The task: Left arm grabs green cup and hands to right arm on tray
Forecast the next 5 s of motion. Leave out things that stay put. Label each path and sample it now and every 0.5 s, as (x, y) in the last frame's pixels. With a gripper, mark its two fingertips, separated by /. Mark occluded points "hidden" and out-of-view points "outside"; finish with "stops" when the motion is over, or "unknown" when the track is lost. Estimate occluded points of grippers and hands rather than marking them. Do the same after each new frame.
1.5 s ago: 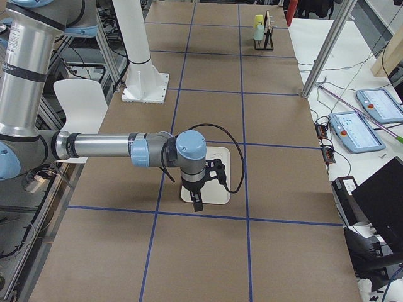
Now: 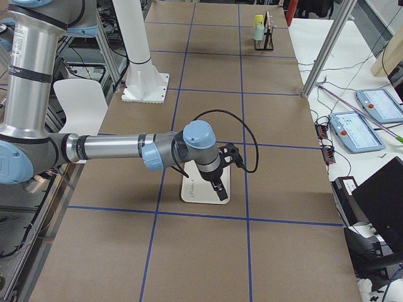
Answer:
pale green cup: (259, 32) (259, 32) (259, 32) (259, 32) (259, 32) (259, 32) (259, 32) (259, 28) (259, 22) (260, 15) (259, 17)
robot's left gripper: outside outside/(246, 1) (256, 11)/(250, 15) (259, 21)/(255, 27) (261, 23)/(256, 29) (261, 26)/(257, 33) (261, 28)/(257, 35) (261, 28)/(257, 33) (263, 21)/(260, 26) (261, 11)/(258, 15) (259, 11)/(257, 14)
robot's right gripper: (213, 178)/(222, 197) (218, 177)/(228, 195) (221, 176)/(230, 195) (221, 175)/(230, 194) (221, 175)/(230, 194) (221, 175)/(230, 194) (221, 174)/(230, 194) (221, 174)/(230, 194) (221, 174)/(230, 193) (221, 171)/(230, 190) (228, 149)/(233, 169)

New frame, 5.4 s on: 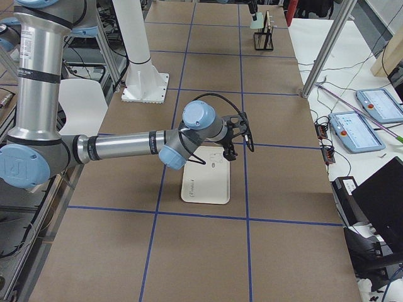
pale green cup: (257, 21) (250, 25) (243, 28) (235, 27) (226, 22) (222, 16) (219, 11) stops
robot's left gripper: (257, 19)/(255, 21) (252, 28)/(251, 27) (245, 29)/(244, 27) (236, 31)/(234, 27) (226, 24)/(225, 16) (221, 18)/(219, 7) stops
robot's right gripper: (231, 134)/(235, 155) (237, 113)/(239, 135) (241, 93)/(242, 115) (238, 65)/(241, 86) (231, 40)/(234, 61) (221, 24)/(225, 43) (216, 16)/(219, 34) (217, 8)/(219, 26) (219, 3)/(220, 21) (219, 0)/(221, 17) (220, 2)/(221, 13)

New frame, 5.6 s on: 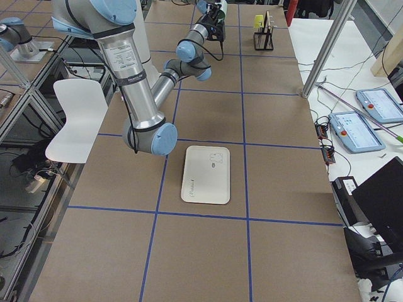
pale green cup: (220, 11) (223, 18) (226, 25) (234, 45) (244, 76) (238, 112) (226, 139) (216, 153) (212, 157) stops
robot's left gripper: (219, 15)/(219, 4) (220, 15)/outside (222, 16)/(220, 0) (223, 20)/(222, 6) (228, 30)/(227, 20) (236, 36)/(234, 34) (242, 28)/(238, 30) (244, 9)/(239, 15) outside outside/(222, 1) outside/(219, 2)
robot's right gripper: (220, 5)/(220, 9) (220, 7)/(220, 7) (222, 14)/(222, 15) (236, 37)/(236, 38) (248, 70)/(247, 71) (241, 107)/(241, 107) (229, 133)/(229, 134) (216, 148)/(216, 148) (213, 149)/(213, 150) stops

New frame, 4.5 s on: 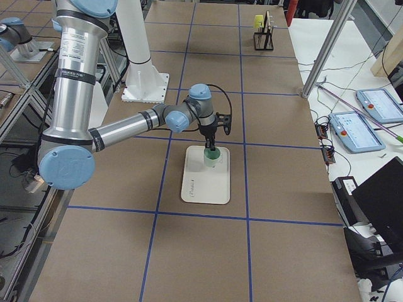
robot's left gripper: outside/(221, 1) outside/(219, 2) outside/(218, 2) outside/(218, 2) outside/(218, 2) outside/(216, 2) outside outside outside outside outside
robot's right gripper: (213, 150)/(213, 150) (214, 152)/(214, 153) (214, 155)/(214, 155) (215, 146)/(213, 155) (218, 143)/(217, 159) (218, 160)/(220, 178) (212, 195)/(216, 217) (198, 215)/(199, 238) (208, 200)/(209, 223) (211, 187)/(212, 209) (209, 187)/(210, 209)

